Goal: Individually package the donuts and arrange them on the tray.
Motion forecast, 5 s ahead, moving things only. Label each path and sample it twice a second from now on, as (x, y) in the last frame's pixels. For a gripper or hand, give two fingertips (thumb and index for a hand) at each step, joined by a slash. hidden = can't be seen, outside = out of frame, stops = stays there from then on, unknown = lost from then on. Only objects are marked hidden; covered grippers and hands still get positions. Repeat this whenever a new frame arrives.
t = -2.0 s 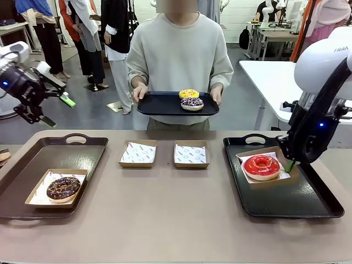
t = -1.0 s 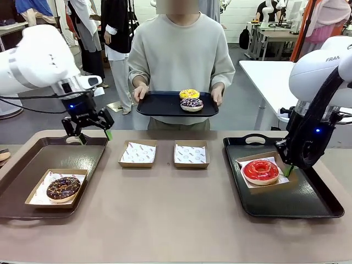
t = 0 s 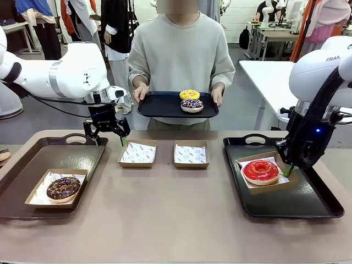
paper box with red glazed donut: (265, 172) (268, 177) (270, 181) (271, 184) (271, 186) (269, 186) (266, 185) stops
robot's left gripper: (123, 145)/(100, 145) (122, 145)/(99, 145) (122, 146)/(99, 146) (128, 149)/(105, 147) (131, 151)/(108, 149) (129, 152)/(107, 151) (129, 153)/(107, 151) (129, 153)/(107, 152) (125, 155)/(117, 154) (122, 154)/(121, 154) (122, 154)/(122, 154)
robot's right gripper: (288, 174)/(287, 174) (288, 174)/(287, 174) (290, 177)/(290, 177) (294, 185)/(294, 185) (293, 186)/(293, 186) (290, 186)/(290, 186) (287, 186)/(286, 186) (285, 185)/(284, 185) (295, 184)/(274, 183) (297, 184)/(271, 182) (297, 183)/(268, 181)

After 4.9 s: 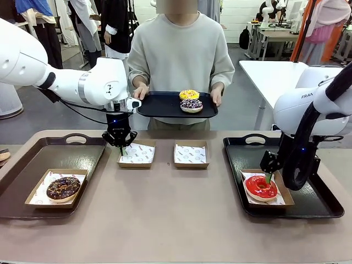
brown paper box with liner: (136, 153) (137, 154) (141, 146) (147, 130) (150, 124) (151, 122) (151, 122) (151, 123) (151, 123) (151, 123) (147, 123)
yellow frosted donut: (189, 96) (189, 96) (187, 95) (186, 96) (185, 97) (185, 99) (176, 106) (166, 115) (155, 123) (155, 123) (151, 123)
chocolate donut with pink and white sprinkles: (191, 106) (191, 106) (190, 106) (189, 106) (187, 107) (187, 109) (188, 109) (190, 109) (191, 108) (187, 108) (184, 107)
small black serving tray: (178, 104) (177, 104) (176, 104) (175, 104) (173, 106) (172, 108) (174, 109) (176, 109) (178, 109) (173, 108) (170, 107)
hand on the left: (141, 100)/(137, 103) (141, 99)/(137, 103) (140, 98)/(136, 102) (147, 95)/(150, 94) (165, 93)/(176, 88) (177, 99)/(188, 99) (177, 103)/(183, 104) (173, 105)/(172, 108) (169, 108)/(162, 112) outside outside
hand on the right: (215, 102)/(218, 106) (214, 102)/(218, 106) (213, 102)/(216, 106) (211, 103)/(215, 107) (210, 104)/(214, 108) (209, 106)/(213, 109) (210, 106)/(214, 109) (211, 105)/(216, 108) (213, 104)/(217, 108) (209, 104)/(213, 108) (206, 104)/(210, 108)
robot's left gripper: (122, 154)/(121, 154) (122, 154)/(122, 154) (125, 143)/(125, 143) (131, 128)/(130, 128) (133, 119)/(133, 119) stops
robot's right gripper: (298, 183)/(269, 181) (295, 184)/(267, 180) (314, 174)/(293, 158) outside outside outside stops

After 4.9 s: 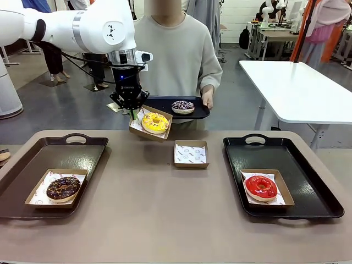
brown paper box with liner: (151, 123) (131, 121) (112, 118) (93, 118) (79, 126) (79, 126) (78, 127) (65, 128) (64, 132) (66, 138) (68, 141)
yellow frosted donut: (155, 123) (136, 121) (118, 118) (100, 118) (85, 127) (86, 127) (85, 127) (72, 128) (71, 133) (72, 138) (73, 142)
chocolate donut with pink and white sprinkles: (183, 107) (186, 106) (189, 106) (191, 105) (191, 104) (191, 105) (191, 105) (191, 105) stops
small black serving tray: (169, 107) (172, 106) (175, 105) stops
hand on the right: (205, 104)/(210, 108) (208, 104)/(212, 108) (211, 103)/(215, 108) (213, 103)/(217, 107) (214, 103)/(218, 107) (214, 103)/(218, 107) (215, 103)/(218, 107) (214, 103)/(217, 107) outside outside outside
robot's left gripper: (134, 118)/(134, 118) (134, 118)/(133, 118) (111, 106)/(111, 106) (76, 113)/(76, 113) (61, 123)/(61, 123) (61, 123)/(61, 123) (61, 123)/(61, 123) (47, 125)/(47, 125) (45, 132)/(45, 132) (50, 136)/(50, 136) (50, 137)/(50, 137)
robot's right gripper: outside outside (350, 164)/(347, 138) (298, 143)/(281, 125) (271, 145)/(252, 133) (272, 145)/(252, 133) (271, 145)/(252, 133) (249, 137)/(228, 129) (230, 136)/(208, 133) (219, 141)/(197, 140) (219, 140)/(197, 140)

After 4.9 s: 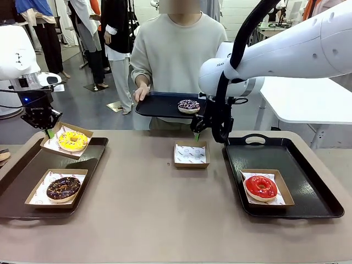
brown paper box with liner: (67, 141) (71, 143) (74, 145) (76, 147) (78, 148) (79, 150) (78, 152) stops
brown paper box with liner: (191, 154) (191, 154) (191, 154) (191, 154) (191, 154) (191, 154) (191, 154) (192, 154) (192, 154) (190, 149) (192, 129)
yellow frosted donut: (73, 141) (77, 144) (80, 146) (82, 147) (84, 149) (84, 150) stops
robot's left gripper: (50, 137)/(50, 137) (53, 139)/(53, 139) (58, 141)/(58, 141) (60, 143)/(60, 143) (62, 145)/(62, 145) (62, 148)/(62, 148) (67, 147)/(58, 147) (71, 147)/(55, 147) (73, 145)/(51, 146) (74, 140)/(52, 143) (47, 123)/(31, 137)
robot's right gripper: (219, 140)/(197, 140) (220, 142)/(198, 142) (220, 152)/(198, 150) (221, 156)/(199, 154) (220, 158)/(198, 156) (219, 158)/(197, 156) (213, 160)/(201, 159) (210, 160)/(203, 159) (206, 159)/(206, 159) (206, 154)/(206, 154) (210, 130)/(209, 130)

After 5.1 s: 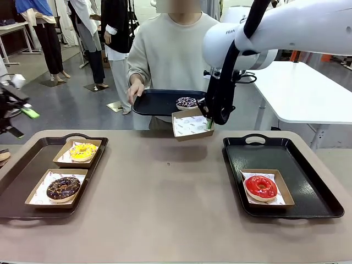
brown paper box with liner: (193, 124) (190, 120) (190, 119) (190, 118) (189, 119) (189, 119) (189, 119) (189, 119) (207, 117) (243, 118) (262, 123)
chocolate donut with pink and white sprinkles: (187, 104) (186, 104) (184, 103) (182, 102) (187, 118) (188, 118) (188, 118) (188, 118) (205, 117) (239, 119) (258, 123)
small black serving tray: (173, 103) (173, 104) (173, 105) (174, 106) (174, 107) (172, 107) (166, 108) (163, 108) (169, 107) (193, 101) (220, 94)
hand on the left: (139, 96)/(132, 104) (173, 92)/(181, 85) (179, 97)/(187, 92) (185, 102)/(193, 100) (191, 116)/(198, 120) (145, 97)/(154, 92) (133, 102)/(132, 102) (127, 104)/(123, 107) (132, 103)/(128, 106) (158, 100)/(156, 105) (197, 97)/(195, 102)
hand on the right: outside outside outside outside outside outside (200, 103)/(204, 107) (201, 103)/(204, 107) (204, 102)/(209, 106) (222, 94)/(226, 96) (238, 85)/(240, 86)
robot's left gripper: (36, 120)/(23, 137) outside outside stops
robot's right gripper: (210, 128)/(210, 127) (208, 123)/(207, 123) (205, 121)/(205, 121) (206, 121)/(206, 121) (206, 121)/(205, 121) (206, 121)/(205, 121) (206, 121)/(205, 121) (206, 121)/(205, 121) (220, 118)/(220, 118) (262, 119)/(261, 119) (287, 127)/(286, 127)

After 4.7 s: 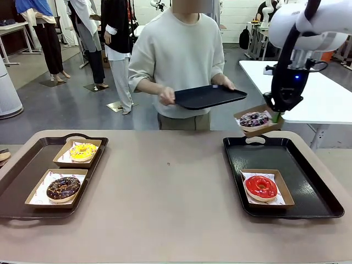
brown paper box with liner: (259, 120) (265, 124) (270, 128) (273, 132) (275, 136) (277, 139) (276, 144) (269, 147) (266, 148) (263, 149) (259, 149)
chocolate donut with pink and white sprinkles: (255, 121) (260, 125) (265, 129) (268, 133) (271, 137) (273, 141) (271, 144) (265, 147) (262, 148) (259, 148) (254, 148)
small black serving tray: (207, 97) (229, 91) (252, 86) (269, 86) (283, 91) (297, 95) (301, 97) stops
hand on the left: (174, 99)/(173, 104) (213, 96)/(211, 101) (253, 94)/(248, 98) (274, 95)/(269, 99) (282, 98)/(279, 102) (291, 101)/(288, 105) (291, 102)/(290, 107) (284, 105)/(282, 110) (281, 105)/(280, 110) stops
hand on the right: (232, 89)/(236, 90) (242, 82)/(242, 84) (253, 75)/(249, 78) (263, 75)/(259, 77) (272, 80)/(271, 80) (282, 85)/(284, 84) (285, 86)/(287, 85) (276, 87)/(280, 87) outside outside outside
robot's right gripper: (276, 121)/(275, 121) (289, 130)/(289, 130) (289, 130)/(289, 130) (293, 133)/(292, 133) (296, 141)/(296, 141) (295, 141)/(295, 141) (294, 145)/(293, 145) (285, 149)/(285, 149) (281, 152)/(280, 152) (281, 153)/(272, 152) (287, 151)/(266, 148)

